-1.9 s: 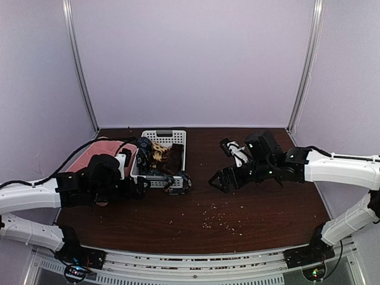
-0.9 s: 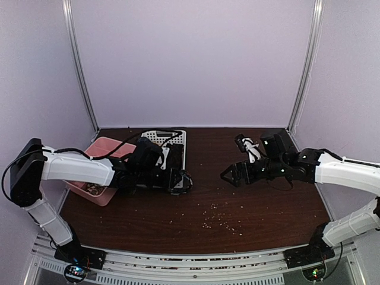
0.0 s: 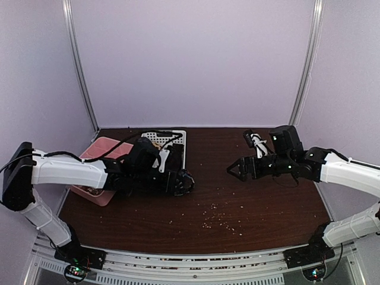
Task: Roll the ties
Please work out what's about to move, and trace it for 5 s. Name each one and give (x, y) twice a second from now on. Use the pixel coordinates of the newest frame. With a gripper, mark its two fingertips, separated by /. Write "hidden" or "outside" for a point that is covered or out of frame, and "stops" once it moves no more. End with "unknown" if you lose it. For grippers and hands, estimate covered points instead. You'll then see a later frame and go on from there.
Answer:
dark floral tie: (160, 170) (163, 169) (165, 167) (161, 151) (141, 127) (127, 137) (125, 155) (128, 158) (131, 159) (134, 159) (137, 168)
white plastic basket: (160, 159) (161, 158) (161, 158) (162, 158) (163, 157) (163, 157) (163, 157) (162, 151) (162, 144) stops
robot's left gripper: (173, 180)/(184, 183) (184, 180)/(197, 184) (191, 181)/(192, 181) (193, 113)/(194, 113) (133, 16)/(134, 16) (122, 33)/(122, 33) (117, 46)/(118, 47) (124, 53)/(125, 54) (134, 57)/(134, 58) (138, 58)/(138, 58) (138, 69)/(139, 69)
robot's right gripper: (228, 170)/(244, 166) (228, 171)/(244, 167) (228, 171)/(245, 167) (230, 169)/(246, 165) (226, 160)/(241, 157) (210, 160)/(223, 156) (171, 196)/(182, 190) (149, 182)/(160, 179) (172, 149)/(187, 147) (157, 157)/(168, 150) (153, 143)/(153, 143)

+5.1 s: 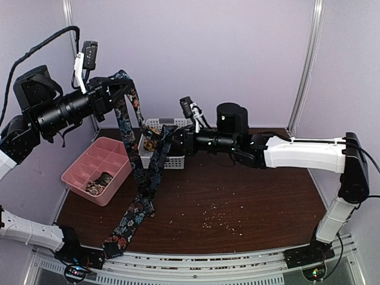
dark floral tie: (138, 171) (181, 150) (209, 157) (211, 154) (210, 152) (209, 150) (206, 126) (198, 120) (190, 123) (186, 122) (181, 122)
robot's left gripper: (131, 82)/(132, 82) (151, 139)/(163, 144) (189, 123)/(197, 140) (213, 146)/(219, 162) (223, 162)/(227, 173) (220, 142)/(220, 143) (192, 40)/(193, 41) (189, 40)/(190, 41) (184, 40)/(185, 41) (178, 34)/(178, 35) (163, 26)/(164, 27)
robot's right gripper: (165, 135)/(165, 135) (218, 83)/(218, 83) (223, 86)/(223, 86) (227, 82)/(227, 82) (229, 75)/(229, 75) (236, 80)/(236, 80) (213, 120)/(213, 120) (203, 158)/(213, 149) (194, 173)/(208, 162) (174, 160)/(183, 154) (173, 159)/(173, 159)

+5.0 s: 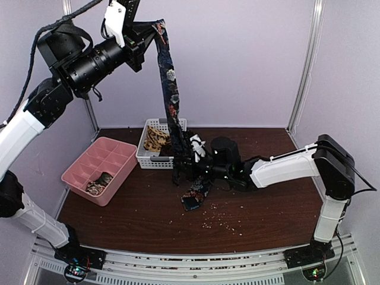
dark floral tie: (180, 122) (205, 155) (218, 182) (217, 210) (221, 205) (218, 194) (213, 196) (208, 199) (204, 205) (203, 214) (203, 215)
robot's left gripper: (160, 25)/(161, 26) (138, 78)/(139, 78) (122, 147)/(123, 147) (135, 184)/(136, 185) (146, 181)/(146, 181) (139, 160)/(139, 161) (134, 131)/(134, 132) (132, 123)/(132, 123) (122, 160)/(123, 160) (106, 175)/(117, 174) (166, 172)/(174, 185)
robot's right gripper: (175, 161)/(175, 161) (228, 157)/(228, 157) (261, 181)/(261, 181) (251, 200)/(251, 200) (258, 188)/(258, 188) (253, 189)/(253, 189) (239, 207)/(239, 207) (231, 220)/(232, 220) (226, 222)/(226, 222) (229, 203)/(242, 186) (249, 201)/(267, 193)

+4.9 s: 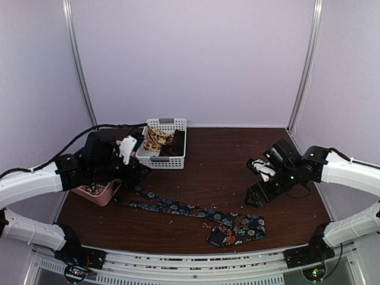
dark floral tie: (203, 215) (203, 215) (203, 215) (202, 214) (202, 214) (197, 210) (189, 204) (183, 201) (188, 199) (194, 197) (196, 196)
robot's left gripper: (139, 163)/(151, 171) (203, 198)/(203, 211) (216, 213)/(213, 225) (207, 209)/(207, 210) (194, 196)/(195, 203) (201, 205)/(201, 206) (169, 185)/(169, 185) (164, 188)/(164, 188) (164, 184)/(165, 185) (172, 192)/(174, 194) (166, 185)/(170, 195)
robot's right gripper: (245, 202)/(264, 191) (252, 194)/(270, 192) (253, 192)/(269, 192) (253, 193)/(268, 192) (251, 197)/(263, 196) (248, 201)/(259, 199) (236, 205)/(247, 202) (221, 216)/(238, 207) (242, 213)/(257, 204) (265, 187)/(276, 180) (257, 174)/(267, 171)

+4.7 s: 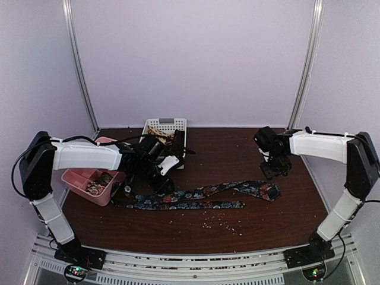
robot's left gripper: (168, 184)/(174, 191) (167, 193)/(169, 203) (173, 194)/(174, 202) (175, 199)/(175, 200) (180, 193)/(180, 193) (168, 188)/(169, 188) (167, 190)/(168, 190) (177, 190)/(177, 190) (170, 181)/(172, 180) (153, 163)/(165, 170) (161, 192)/(170, 201)
robot's right gripper: (268, 176)/(280, 169) (250, 184)/(259, 181) (246, 187)/(255, 184) (254, 191)/(262, 188) (270, 191)/(278, 186) (253, 182)/(261, 178) (262, 187)/(268, 183) (278, 181)/(280, 180) (251, 179)/(252, 179) (255, 187)/(256, 186) (270, 189)/(270, 189)

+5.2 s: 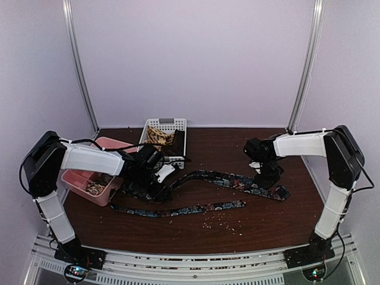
dark floral tie: (198, 192) (198, 192) (197, 191) (195, 191) (194, 191) (194, 191) (198, 194) (198, 195) (209, 196) (217, 198) (217, 198)
robot's left gripper: (163, 192)/(170, 198) (168, 190)/(168, 190) (152, 174)/(156, 177) (133, 164)/(144, 173) (170, 172)/(177, 180) (187, 179)/(192, 185) (231, 194)/(237, 201) (179, 167)/(187, 172) (196, 183)/(201, 188) (202, 177)/(211, 184) (135, 181)/(147, 186)
robot's right gripper: (270, 184)/(270, 184) (265, 186)/(265, 186) (271, 187)/(271, 187) (275, 179)/(275, 178) (251, 174)/(253, 172) (261, 165)/(264, 164) (266, 161)/(271, 161) (256, 170)/(260, 168) (259, 168)/(263, 167) (259, 168)/(265, 166) (207, 179)/(212, 174)

